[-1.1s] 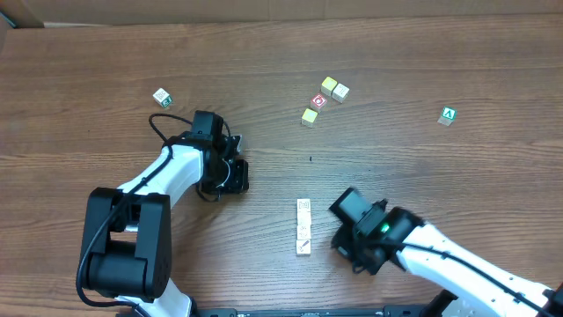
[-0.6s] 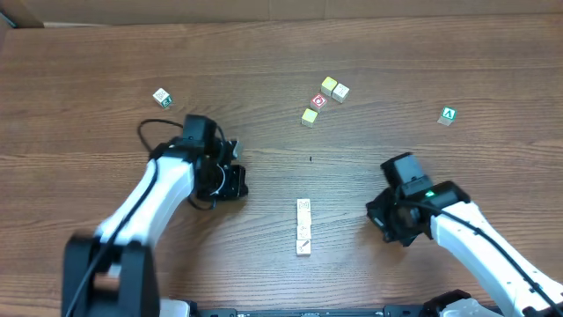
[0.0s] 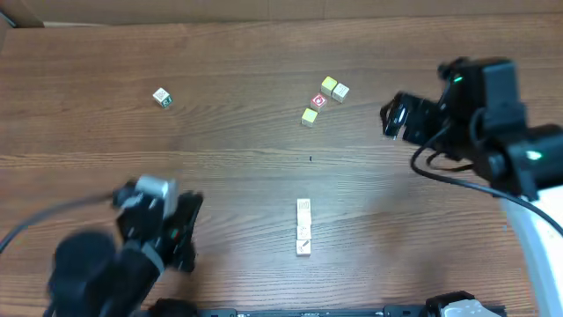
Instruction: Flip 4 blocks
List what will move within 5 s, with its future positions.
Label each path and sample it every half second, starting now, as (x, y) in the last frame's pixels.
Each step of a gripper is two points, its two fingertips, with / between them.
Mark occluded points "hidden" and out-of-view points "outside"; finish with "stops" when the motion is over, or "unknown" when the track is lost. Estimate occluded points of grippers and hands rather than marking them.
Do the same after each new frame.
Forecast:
robot's left gripper: (201, 190)/(201, 190) (162, 211)/(217, 230) stops
robot's right gripper: (382, 117)/(425, 132) (402, 105)/(455, 116) (403, 106)/(455, 116) (403, 105)/(456, 116) (410, 110)/(464, 120) (472, 188)/(528, 185) (403, 176)/(446, 164) (385, 188)/(432, 170) (390, 185)/(434, 176) stops

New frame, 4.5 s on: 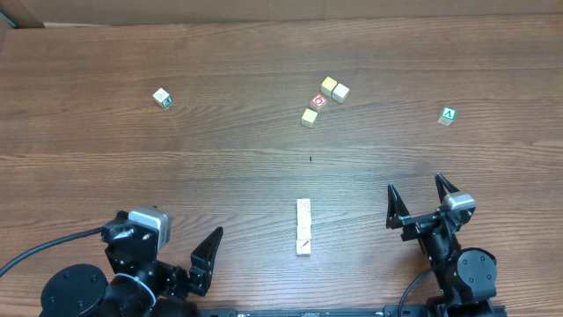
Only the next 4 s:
robot's left gripper: (162, 211)/(217, 230) (162, 211)/(217, 229) (158, 199)/(215, 222) (172, 181)/(225, 202) (181, 183)/(227, 194) stops

